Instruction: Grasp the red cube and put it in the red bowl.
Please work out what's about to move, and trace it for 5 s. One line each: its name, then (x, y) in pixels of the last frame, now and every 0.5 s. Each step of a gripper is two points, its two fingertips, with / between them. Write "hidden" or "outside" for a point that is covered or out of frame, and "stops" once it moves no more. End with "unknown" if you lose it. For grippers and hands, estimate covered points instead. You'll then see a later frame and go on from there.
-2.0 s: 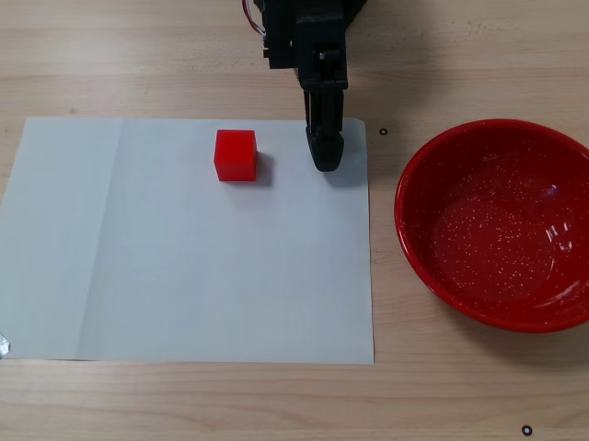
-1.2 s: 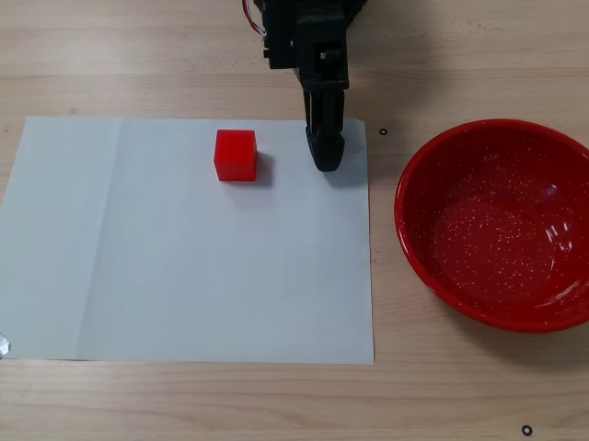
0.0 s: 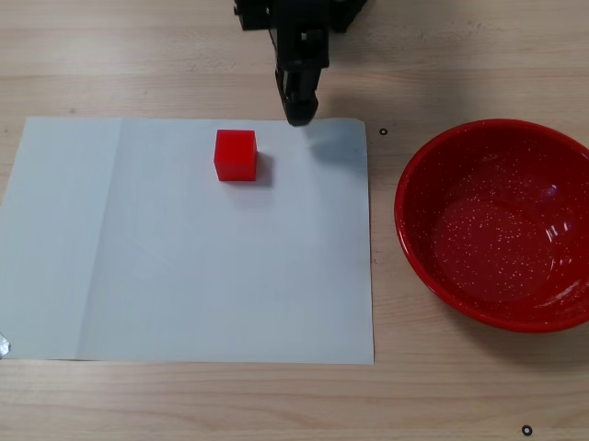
black robot gripper: (299, 123)/(299, 118) (260, 130)/(261, 124) (226, 153)/(230, 131) (225, 179)/(232, 130) (223, 205)/(234, 128) (225, 218)/(236, 129) (228, 222)/(238, 130) (231, 223)/(240, 133) (231, 215)/(239, 140) (228, 207)/(237, 145) (223, 200)/(235, 140)

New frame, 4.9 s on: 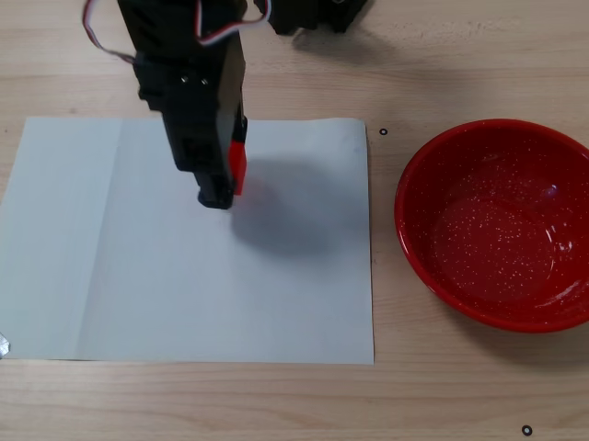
red cube: (224, 165) (248, 152) (387, 166) (524, 175) (517, 210) (529, 268) (510, 258) stops
black robot gripper: (217, 202)/(230, 143) (247, 191)/(255, 128) (408, 199)/(376, 138) (555, 202)/(493, 162) (544, 235)/(487, 196) (539, 223)/(483, 186) (486, 183)/(461, 167) (365, 162)/(359, 153) (315, 160)/(313, 153) (311, 170)/(310, 164) (313, 180)/(312, 173)

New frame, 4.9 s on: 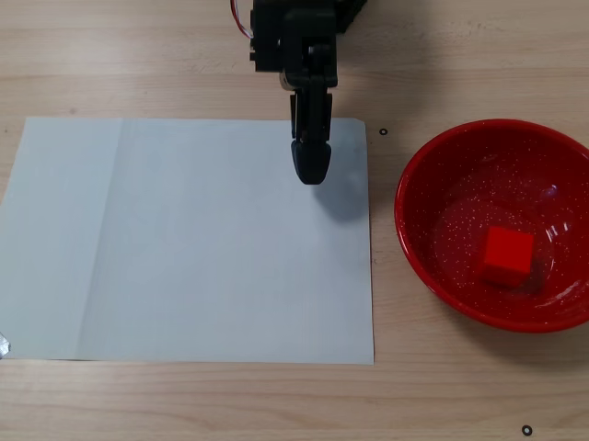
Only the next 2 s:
black robot gripper: (312, 182)/(311, 175) (318, 172)/(317, 165) stops

